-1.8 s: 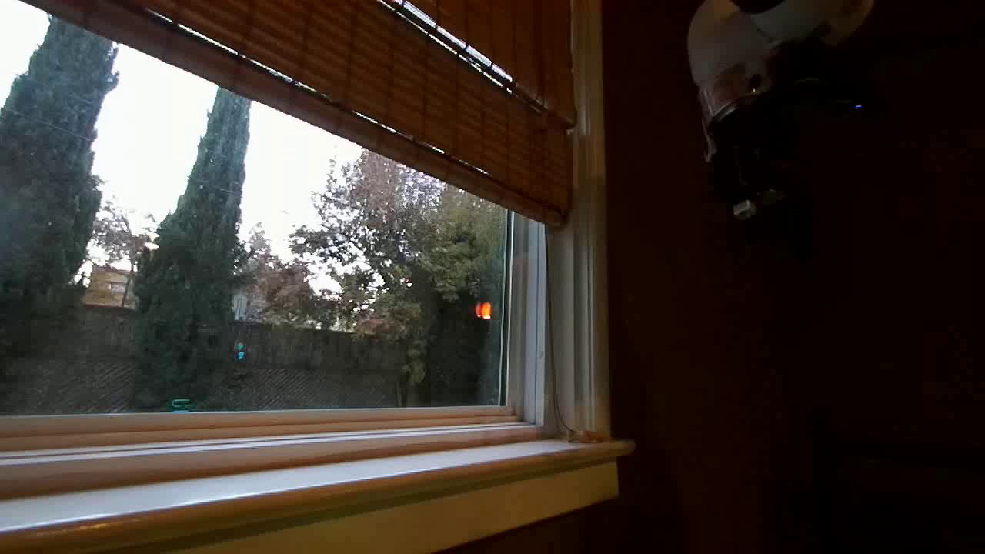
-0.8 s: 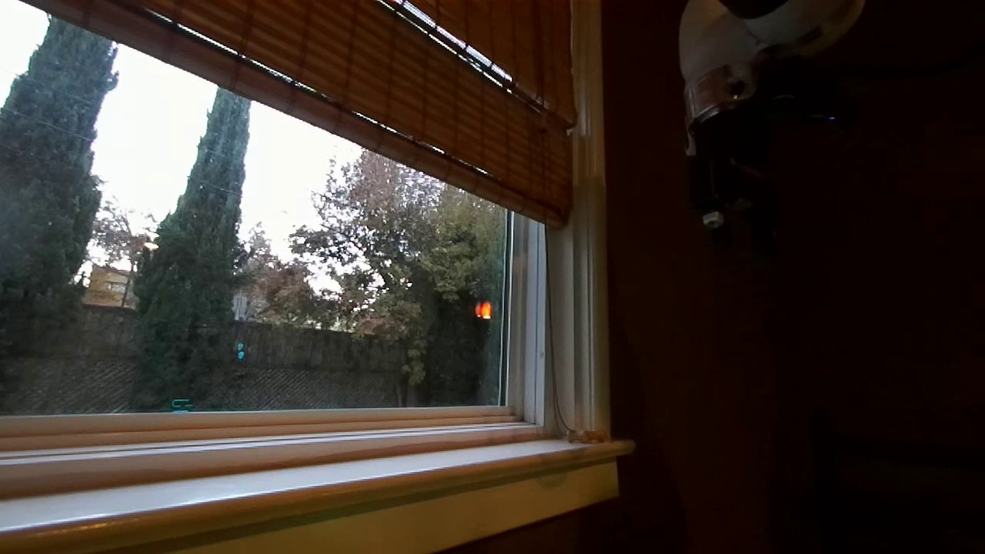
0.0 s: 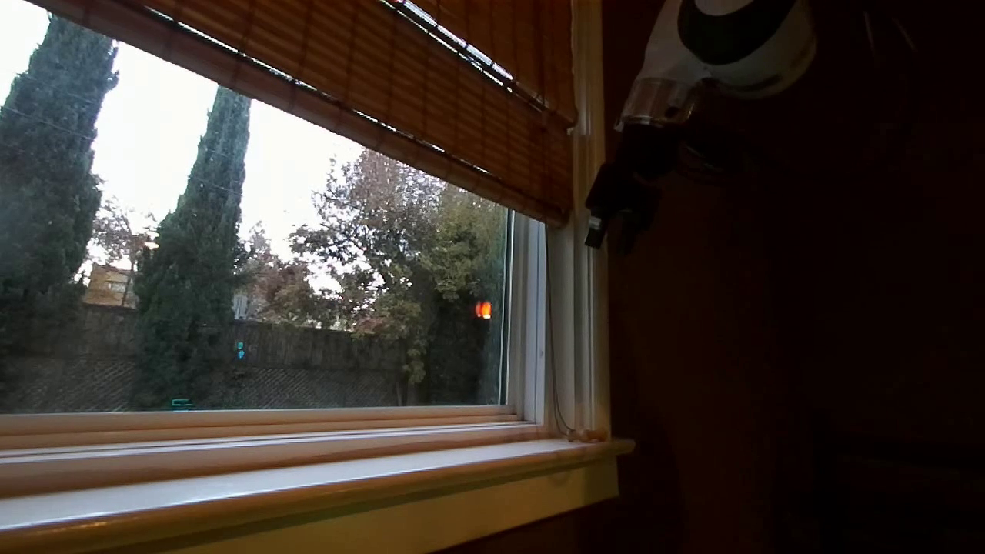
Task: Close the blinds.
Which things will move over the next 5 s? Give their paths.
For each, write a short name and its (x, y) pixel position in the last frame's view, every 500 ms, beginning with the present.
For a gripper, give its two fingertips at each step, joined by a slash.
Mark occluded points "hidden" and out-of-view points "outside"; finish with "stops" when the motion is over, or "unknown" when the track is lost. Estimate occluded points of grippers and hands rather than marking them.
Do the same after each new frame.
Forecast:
gripper: (622, 254)/(594, 248) (610, 262)/(581, 256) (592, 309)/(563, 308) (599, 351)/(574, 356) (587, 366)/(562, 374) (554, 373)/(532, 379) (534, 374)/(527, 376) (532, 377)/(531, 377) (542, 377)/(528, 380) (555, 376)/(533, 379) (548, 382)/(539, 383)

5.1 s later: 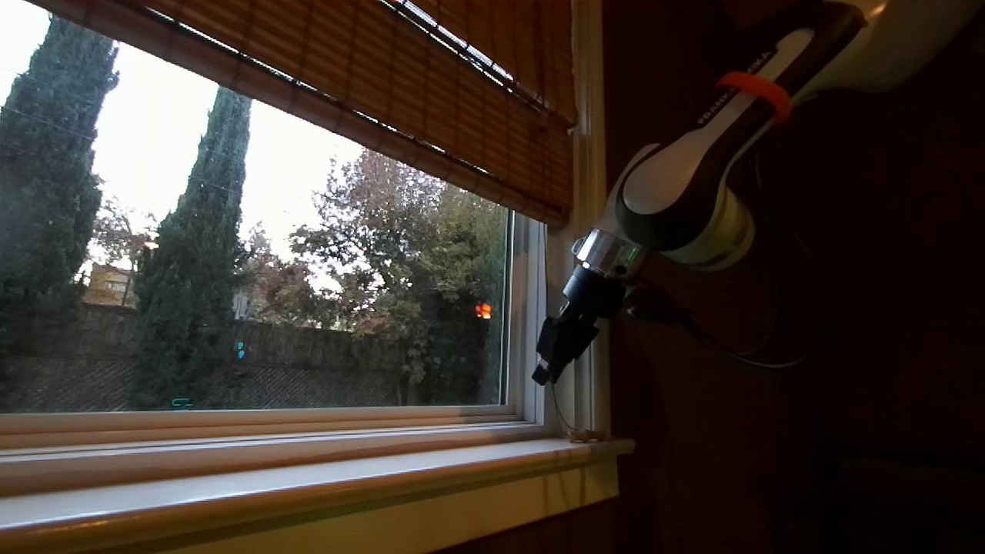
bamboo blinds: (377, 74) (377, 74) (377, 74) (377, 74) (377, 74) (377, 74) (377, 74) (357, 87) (336, 114) (314, 160) (292, 206)
pull cord with wooden tassels: (556, 397) (551, 399) (521, 400) (386, 352) (297, 294) (227, 334) (132, 363) (106, 286) (91, 240) hidden hidden
gripper: (549, 381)/(539, 383) (544, 382)/(543, 383) (519, 371)/(518, 371) (393, 271)/(391, 269) (331, 186)/(330, 183) (260, 230)/(258, 225) (162, 244)/(159, 240) (95, 231)/(93, 228) (142, 112)/(140, 110) (223, 25)/(221, 21) (275, 1)/outside

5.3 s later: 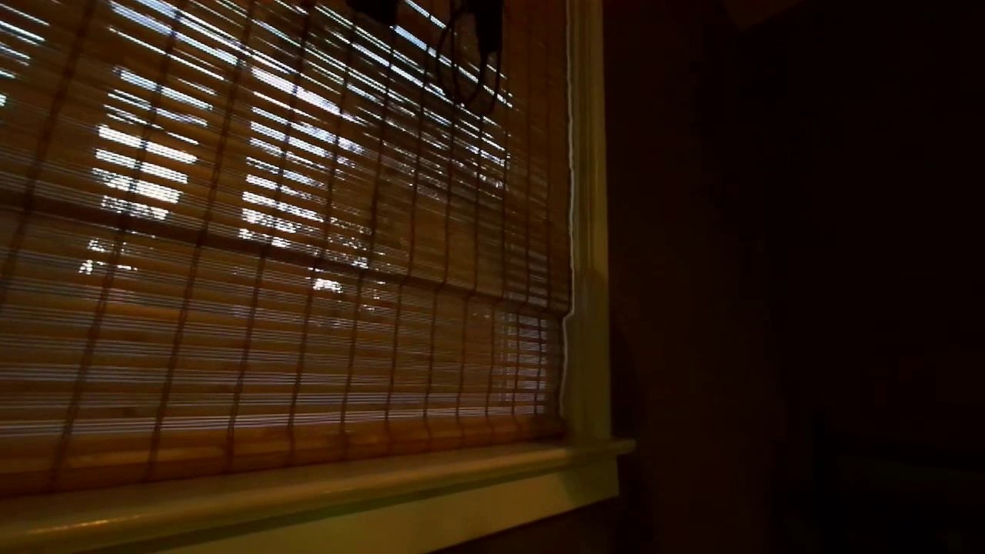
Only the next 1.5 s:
pull cord with wooden tassels: hidden hidden (484, 58) (537, 85)
gripper: outside outside (461, 71)/(437, 14) (616, 93)/(570, 18)

